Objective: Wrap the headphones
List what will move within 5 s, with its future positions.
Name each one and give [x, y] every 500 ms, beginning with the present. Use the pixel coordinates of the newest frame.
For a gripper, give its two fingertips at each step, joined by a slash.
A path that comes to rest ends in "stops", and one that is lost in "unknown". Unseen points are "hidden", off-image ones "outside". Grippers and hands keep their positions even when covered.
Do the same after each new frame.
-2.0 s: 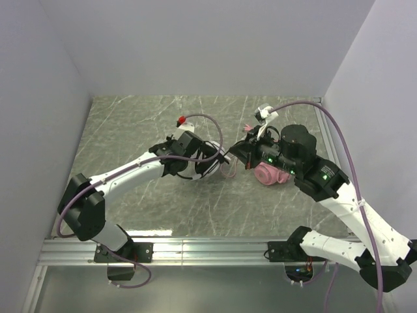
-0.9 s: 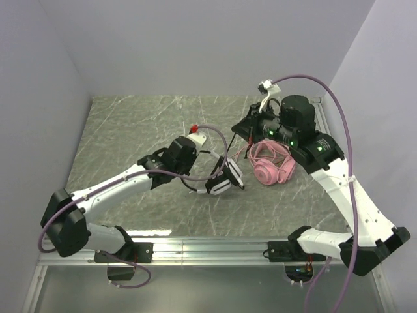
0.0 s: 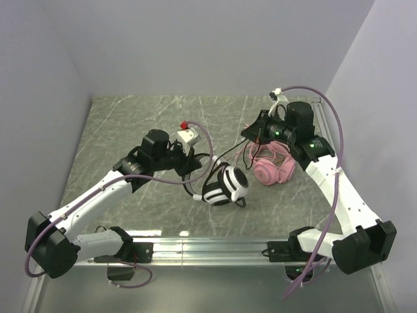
black and white wired headphones: [217, 182] [214, 157] [208, 143] [205, 135] [201, 130] [195, 126] [189, 126] [180, 128] [182, 134] [191, 142] [202, 147]
left gripper: [186, 172]/[190, 167] [186, 159]/[189, 153] [184, 155]/[187, 151] [181, 152]/[183, 147] [177, 149]/[179, 144] [172, 145]/[175, 140] [164, 146]/[166, 141] [154, 149]/[156, 144] [155, 153]/[156, 147] [162, 155]/[164, 149] [171, 158]/[173, 152]
right gripper: [240, 133]/[242, 135] [243, 138]/[244, 139] [244, 138]/[245, 140] [241, 146]/[242, 148] [227, 171]/[228, 173] [215, 187]/[216, 189] [210, 197]/[211, 199] [208, 206]/[209, 208] [211, 206]/[212, 208] [214, 200]/[215, 202] [214, 183]/[215, 185]

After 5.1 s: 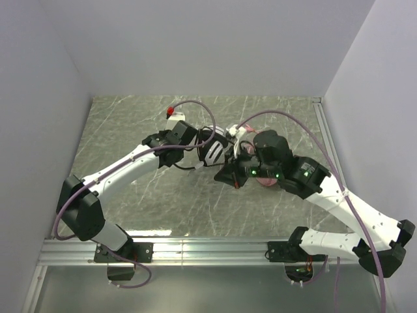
black and white wired headphones: [205, 148] [214, 149] [209, 136] [181, 125] [182, 126] [183, 128] [191, 133] [203, 140] [210, 144] [215, 143] [213, 141]
left gripper: [173, 158]/[175, 153] [183, 160]/[185, 155] [177, 150]/[179, 145] [153, 142]/[155, 137] [153, 143]/[155, 138] [154, 144]/[156, 139] [161, 147]/[163, 142] [169, 152]/[171, 146] [176, 155]/[177, 149] [182, 155]/[184, 150] [184, 154]/[186, 149]
right gripper: [214, 177]/[215, 179] [220, 153]/[221, 155] [221, 153]/[222, 155] [227, 174]/[227, 176] [227, 174]/[227, 176] [227, 174]/[227, 176] [222, 159]/[223, 161] [216, 138]/[217, 140] [209, 122]/[209, 124] [201, 115]/[202, 117] [199, 115]/[200, 117]

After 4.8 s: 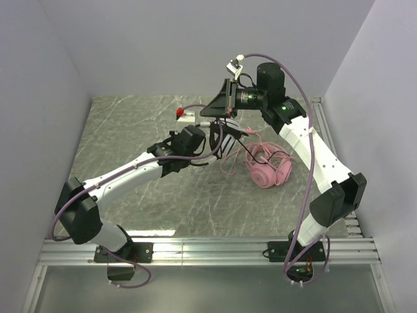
black and white wired headphones: [216, 141] [207, 140] [201, 138] [196, 136] [194, 136] [208, 141] [215, 143] [216, 146] [217, 150] [213, 158] [206, 160]
left gripper: [186, 155]/[188, 149] [180, 152]/[182, 147] [175, 149]/[177, 144] [171, 145]/[173, 140] [170, 145]/[171, 139] [178, 152]/[180, 146] [183, 156]/[185, 151] [183, 159]/[185, 153] [181, 162]/[183, 157] [175, 167]/[178, 162] [170, 166]/[173, 162]
right gripper: [200, 113]/[201, 115] [197, 119]/[198, 121] [193, 127]/[193, 129] [187, 137]/[188, 140] [177, 149]/[177, 152] [181, 133]/[182, 135] [192, 117]/[193, 119] [196, 114]/[197, 116] [201, 117]/[202, 119] [209, 128]/[210, 130] [212, 133]/[214, 135]

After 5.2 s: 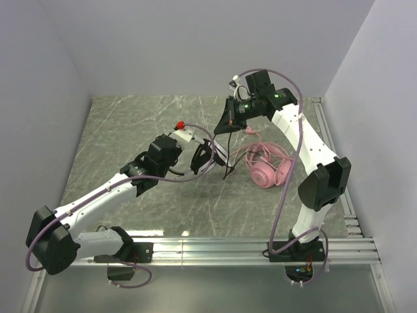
black and white wired headphones: [203, 158] [205, 162] [205, 165] [207, 163] [208, 158] [207, 156] [206, 151] [201, 145] [192, 138] [190, 137] [190, 133]
left gripper: [167, 163]/[171, 158] [168, 163]/[171, 158] [168, 163]/[172, 159] [172, 162]/[176, 157] [174, 158]/[178, 153] [175, 157]/[178, 151] [174, 152]/[177, 147] [169, 150]/[172, 144] [158, 147]/[160, 142] stops
right gripper: [214, 132]/[215, 134] [214, 135]/[215, 137] [214, 141]/[215, 143] [218, 136]/[219, 138] [223, 132]/[224, 134] [225, 133]/[226, 135] [228, 133]/[229, 135] [231, 123]/[232, 125] [235, 108]/[236, 110] [227, 115]/[228, 117] [215, 118]/[216, 120]

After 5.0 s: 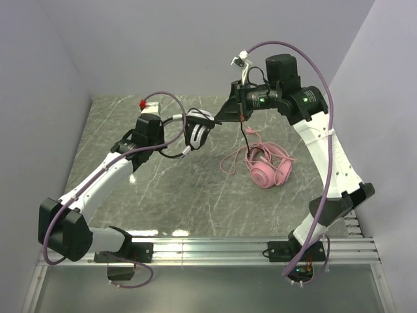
black and white wired headphones: [190, 133] [204, 147] [210, 160] [215, 172] [218, 174] [221, 174] [216, 165] [213, 146] [209, 127] [197, 117] [188, 115]
left gripper: [155, 145]/[157, 140] [166, 154]/[169, 149] [169, 163]/[172, 158] [175, 170]/[179, 165] [181, 171]/[185, 167] [187, 173]/[191, 168] [187, 171]/[191, 166] [186, 161]/[189, 156] [182, 146]/[185, 141] [168, 139]/[171, 134] [156, 138]/[158, 132]
right gripper: [214, 118]/[215, 120] [211, 120]/[212, 122] [214, 128]/[216, 130] [218, 138]/[219, 140] [225, 137]/[226, 139] [232, 134]/[233, 136] [234, 130]/[235, 132] [234, 131]/[235, 133] [227, 144]/[228, 146] [212, 165]/[213, 167] [203, 180]/[203, 182]

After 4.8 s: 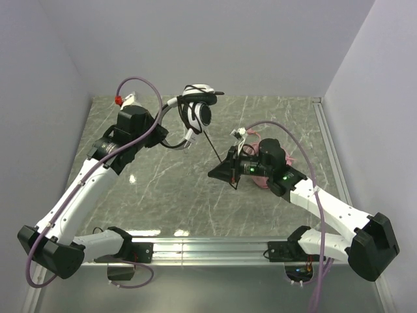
black and white wired headphones: [191, 115] [184, 115] [174, 113] [172, 115] [193, 113] [200, 134] [206, 150] [211, 162] [208, 161] [211, 163] [217, 171]
left gripper: [159, 138]/[161, 133] [153, 137]/[155, 132] [145, 134]/[147, 129] [143, 134]/[145, 128] [164, 133]/[166, 128] [172, 149]/[175, 144] [174, 155]/[177, 150] [176, 159]/[179, 154] [174, 161]/[178, 156] [177, 161]/[180, 156] [180, 162]/[184, 158]
right gripper: [208, 173]/[208, 175] [196, 188]/[197, 190] [194, 201]/[195, 203] [198, 207]/[199, 209] [198, 189]/[199, 191] [216, 167]/[218, 169] [229, 156]/[231, 158] [238, 150]/[240, 151] [235, 157]/[237, 158] [244, 158]/[246, 159] [244, 160]/[246, 160]

